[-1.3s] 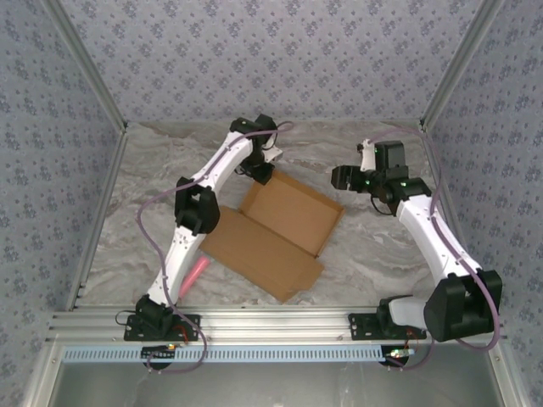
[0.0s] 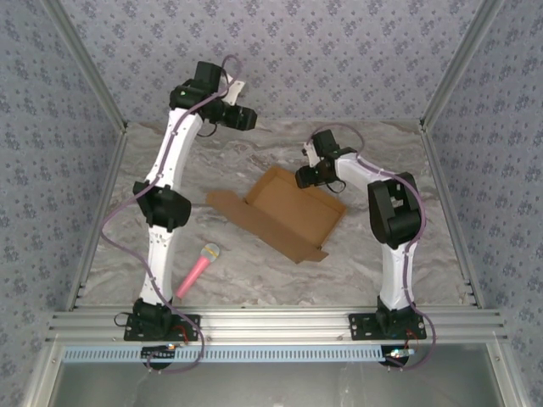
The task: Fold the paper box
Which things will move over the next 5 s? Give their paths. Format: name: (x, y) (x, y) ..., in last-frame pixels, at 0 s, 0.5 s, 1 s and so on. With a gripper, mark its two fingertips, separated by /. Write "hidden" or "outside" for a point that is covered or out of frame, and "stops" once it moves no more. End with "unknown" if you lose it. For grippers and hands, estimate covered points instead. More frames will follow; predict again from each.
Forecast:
brown cardboard box: (283, 214) (279, 197) (274, 180) (271, 167) stops
pink toy microphone: (199, 269) (199, 269) (199, 269) (199, 269) (199, 269) (199, 270) (203, 273) (210, 279) (214, 275) (232, 245) (259, 203)
robot's left gripper: (237, 119)/(253, 123) (212, 129)/(229, 129) (191, 162)/(209, 159) (184, 192)/(202, 186) (200, 228)/(220, 224) (196, 250)/(219, 247) (201, 266)/(223, 264) (204, 274)/(222, 274) (207, 274)/(219, 274) (218, 246)/(226, 247) (246, 186)/(254, 188)
robot's right gripper: (301, 182)/(317, 178) (342, 180)/(353, 183) (332, 194)/(346, 202) (299, 205)/(315, 212) (301, 203)/(321, 209) (303, 205)/(323, 210) (305, 209)/(326, 214) (305, 208)/(325, 213) (304, 208)/(325, 214) (305, 207)/(326, 212) (323, 188)/(346, 192)

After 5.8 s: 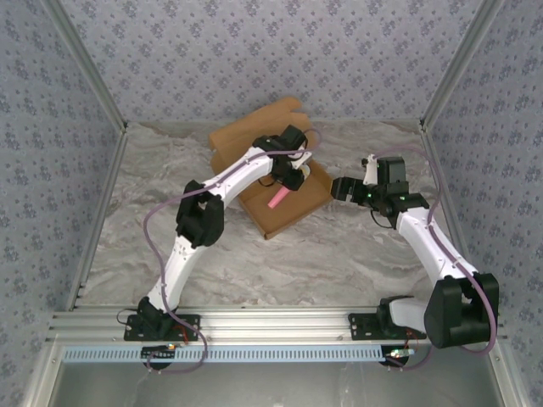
pink toy microphone: (290, 185) (288, 191) (288, 192) (288, 195) (287, 195) (281, 193) (271, 192) stops
robot's left gripper: (289, 181)/(295, 185) (287, 188)/(293, 192) (288, 190)/(294, 194) (286, 191)/(296, 198) (283, 179)/(297, 188) (246, 194)/(263, 200) (206, 207)/(225, 206) (192, 184)/(211, 180) (201, 159)/(216, 158) (211, 149)/(219, 149) (217, 148)/(221, 148)
robot's right gripper: (335, 187)/(359, 192) (334, 187)/(359, 192) (334, 189)/(358, 194) (334, 189)/(358, 194) (329, 178)/(353, 183) (314, 176)/(334, 180) (300, 206)/(322, 207) (319, 169)/(341, 171) (318, 142)/(333, 141) (313, 137)/(321, 136) (312, 140)/(316, 139)

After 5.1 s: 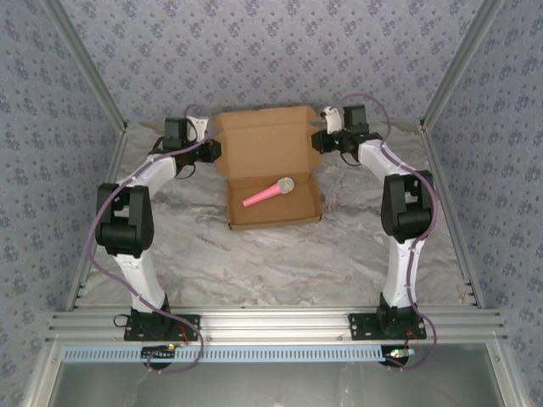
brown cardboard box: (270, 166) (271, 165) (275, 164) (278, 166) (281, 172) (284, 179) stops
pink toy microphone: (270, 191) (272, 191) (281, 204) (287, 214) (290, 219) (292, 224) stops
robot's left gripper: (219, 148)/(221, 148) (222, 147)/(222, 147) (230, 151)/(230, 151) (231, 154)/(231, 154) (233, 164)/(233, 164) (236, 173)/(236, 173) stops
robot's right gripper: (311, 140)/(314, 139) (313, 137)/(314, 137) (319, 140)/(319, 140) (320, 138)/(320, 138) (320, 144)/(321, 144) (323, 152)/(323, 152) (327, 157)/(331, 156) (332, 156)/(348, 152) (327, 148)/(341, 139) (330, 155)/(333, 153) (330, 154)/(330, 153)

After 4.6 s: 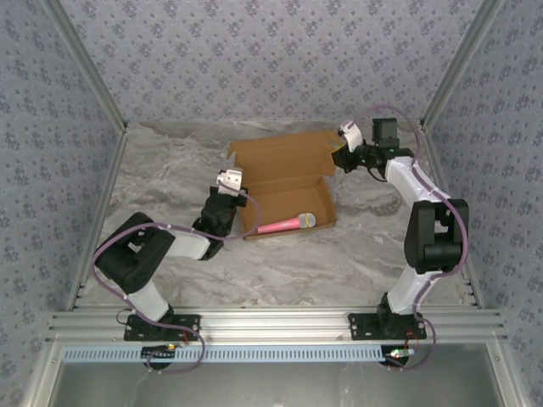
brown cardboard box: (283, 182) (284, 181) (285, 181) (285, 181) (285, 181) (283, 178) (283, 178) (284, 187) (286, 197) (287, 204) (286, 210)
robot's left gripper: (235, 171)/(235, 171) (231, 171)/(236, 172) (217, 160)/(236, 164) (224, 165)/(235, 168) (231, 167)/(232, 167) (232, 161)/(232, 161) (235, 163)/(235, 163) (237, 177)/(237, 177) (239, 187)/(239, 187) (240, 193)/(240, 193) (239, 196)/(239, 196)
robot's right gripper: (330, 155)/(332, 153) (330, 153)/(331, 153) (332, 153)/(332, 152) (332, 153)/(332, 152) (331, 153)/(331, 153) (329, 149)/(329, 149) (327, 151)/(327, 151) (326, 160)/(327, 160) (329, 170)/(329, 170) (332, 179)/(332, 179) (333, 188)/(334, 188)

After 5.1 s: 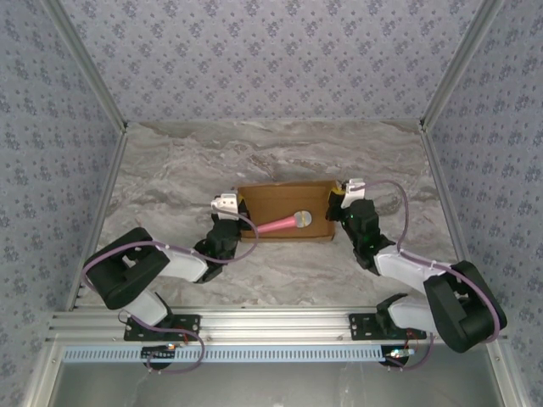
brown cardboard box: (286, 211) (287, 214) (287, 215) (287, 215) (287, 215) (286, 214) (286, 213) (286, 213) (289, 214) (289, 207) (289, 200)
pink toy microphone: (284, 223) (278, 211) (275, 207) (275, 207) (275, 207) hidden hidden hidden hidden hidden hidden
robot's left gripper: (239, 197)/(239, 197) (239, 199)/(239, 199) (239, 200)/(239, 200) (239, 201)/(239, 201) (239, 200)/(239, 200) (232, 205)/(243, 207) (211, 219)/(232, 222) (214, 200)/(236, 201) (225, 212)/(245, 212) (230, 215)/(249, 214) (220, 204)/(242, 203)
robot's right gripper: (333, 190)/(334, 190) (332, 197)/(333, 197) (331, 207)/(343, 207) (338, 197)/(355, 196) (328, 183)/(345, 182) (327, 201)/(343, 200) (327, 204)/(342, 204) (325, 208)/(341, 208) (326, 215)/(340, 216) (324, 204)/(335, 206) (323, 186)/(338, 186)

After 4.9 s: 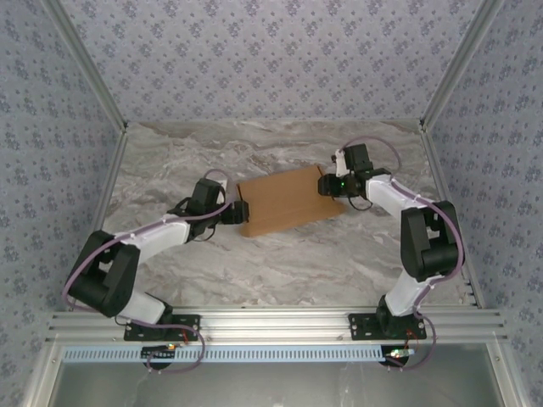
brown cardboard box: (289, 200) (287, 199) (287, 200) (286, 206) (285, 212) (284, 212) (284, 212) (283, 210) (283, 207) (288, 202) (290, 200)
robot's left gripper: (224, 210)/(245, 208) (237, 173)/(259, 176) (245, 177)/(262, 184) (246, 195)/(261, 201) (247, 206)/(262, 212) (252, 194)/(267, 198) (256, 201)/(264, 201) (256, 203)/(262, 202) (258, 205)/(264, 203) (266, 209)/(271, 207) (270, 212)/(276, 210)
robot's right gripper: (321, 188)/(335, 188) (316, 204)/(334, 201) (312, 219)/(328, 216) (305, 223)/(318, 225) (311, 219)/(322, 222) (310, 216)/(320, 219) (307, 210)/(316, 213) (309, 201)/(310, 202) (307, 193)/(307, 194) (300, 182)/(301, 183) (293, 177)/(294, 178)

